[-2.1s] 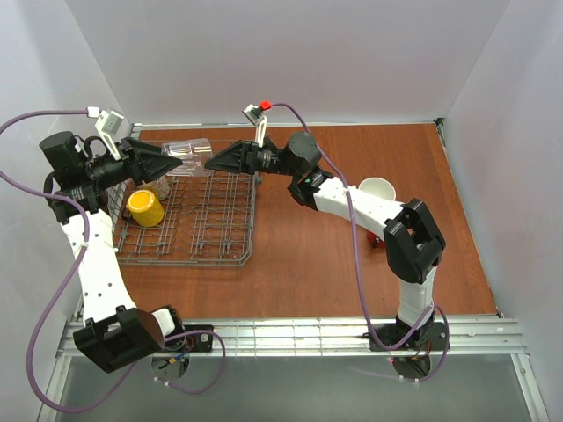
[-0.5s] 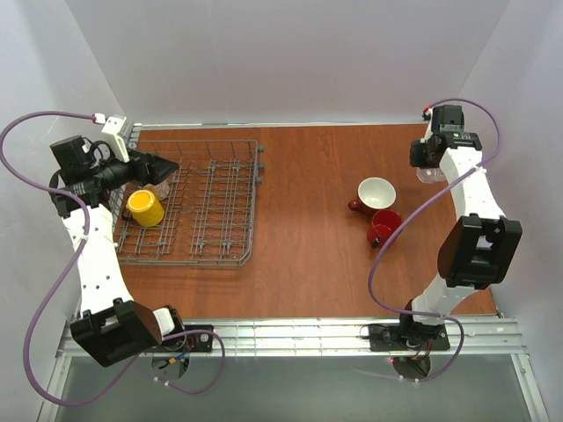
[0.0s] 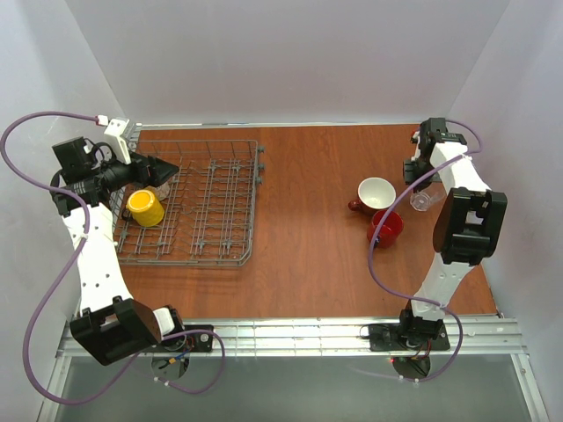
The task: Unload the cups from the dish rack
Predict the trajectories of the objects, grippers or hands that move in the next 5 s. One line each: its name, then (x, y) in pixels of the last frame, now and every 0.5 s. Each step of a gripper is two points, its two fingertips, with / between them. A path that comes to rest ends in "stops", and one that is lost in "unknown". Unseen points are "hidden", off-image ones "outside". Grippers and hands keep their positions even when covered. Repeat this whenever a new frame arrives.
yellow mug: (144, 208) (144, 208) (144, 208) (144, 208) (144, 208) (144, 208) (145, 208) (146, 208) (147, 203) (155, 180) (183, 155)
robot's left gripper: (154, 162)/(178, 170) (153, 163)/(177, 171) (143, 165)/(170, 173) (107, 188)/(126, 197) (114, 211)/(127, 224) (120, 209)/(128, 219) (125, 213)/(125, 213) (126, 215)/(126, 215) (126, 213)/(126, 213) (128, 197)/(128, 198) (165, 165)/(166, 166)
robot's right gripper: (421, 199)/(421, 199) (415, 201)/(415, 201) (410, 195)/(419, 195) (402, 169)/(413, 168) (393, 168)/(404, 166) (390, 174)/(401, 172) (390, 178)/(401, 176) (389, 179)/(401, 177) (386, 177)/(397, 175) (357, 167)/(367, 162) (274, 173)/(282, 163)

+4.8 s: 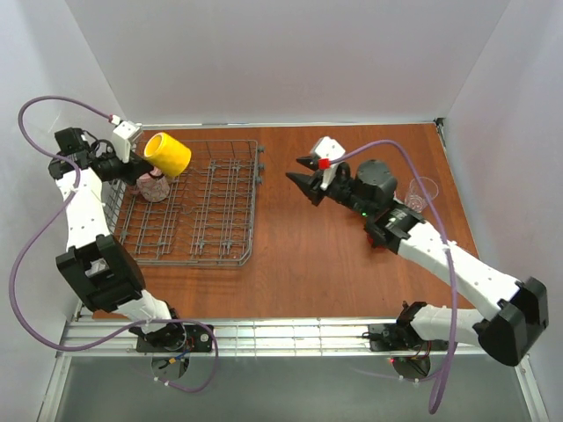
yellow mug: (167, 156) (208, 154) (217, 158) (227, 163) (240, 171) (278, 178) (321, 209) (337, 239) stops
robot's left gripper: (151, 169)/(152, 169) (197, 172)/(197, 172) (207, 175)/(207, 175) (216, 182)/(216, 182) (217, 183)/(220, 189) (203, 170)/(219, 182) (186, 166)/(208, 178) (181, 168)/(205, 180) (180, 168)/(205, 180) (169, 168)/(195, 180) (132, 154)/(144, 162)
robot's right gripper: (293, 174)/(300, 164) (245, 168)/(254, 156) (244, 162)/(254, 148) (238, 156)/(242, 150) (246, 161)/(246, 161) (298, 166)/(298, 166) (346, 215)/(346, 215) (360, 239)/(360, 239) (361, 242)/(361, 242) (355, 243)/(361, 240) (346, 223)/(360, 214)

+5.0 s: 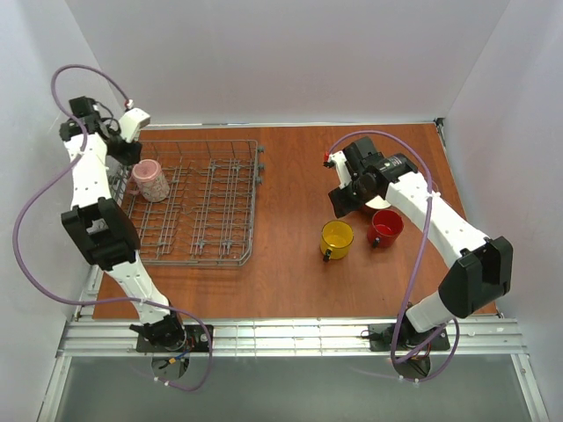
pink patterned mug: (150, 181) (150, 181) (150, 181) (154, 183) (155, 184) (156, 185) (158, 184) (161, 181) (178, 166) (189, 162) (197, 161)
robot's left gripper: (124, 155)/(135, 162) (120, 174)/(129, 185) (128, 175)/(133, 187) (134, 178)/(134, 178) (137, 181)/(137, 182) (135, 183)/(135, 184) (136, 184)/(136, 184) (144, 180)/(144, 180) (162, 169)/(162, 169) (175, 165)/(175, 165) (186, 171)/(186, 171)
robot's right gripper: (346, 223)/(360, 213) (344, 223)/(358, 214) (344, 222)/(358, 213) (344, 224)/(358, 215) (344, 224)/(358, 215) (343, 224)/(357, 215) (343, 221)/(357, 212) (338, 212)/(351, 204) (267, 183)/(278, 171) (224, 195)/(234, 180) (219, 179)/(232, 167)

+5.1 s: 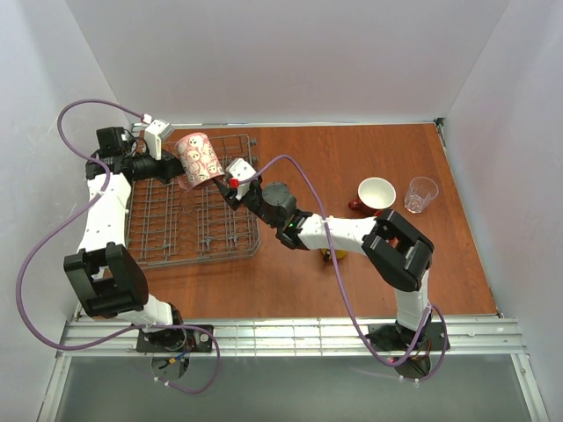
pink patterned mug: (199, 161) (202, 163) (246, 168) (292, 174) (312, 182) (326, 187) stops
robot's left gripper: (189, 171)/(189, 171) (196, 179)/(196, 179) (194, 169)/(207, 176) (188, 179)/(200, 186) (236, 218)/(245, 234) (241, 232)/(245, 252) (236, 247)/(237, 255) (229, 257)/(229, 257) (222, 259)/(222, 261) (232, 216)/(237, 239) (224, 226)/(231, 248)
robot's right gripper: (220, 179)/(232, 167) (228, 165)/(228, 164) (258, 174)/(259, 174) (330, 178)/(331, 178) (337, 186)/(338, 186) (351, 191)/(351, 191) (352, 190)/(352, 190) (346, 186)/(351, 183) (342, 180)/(353, 175) (358, 161)/(389, 155) (417, 168)/(448, 179)

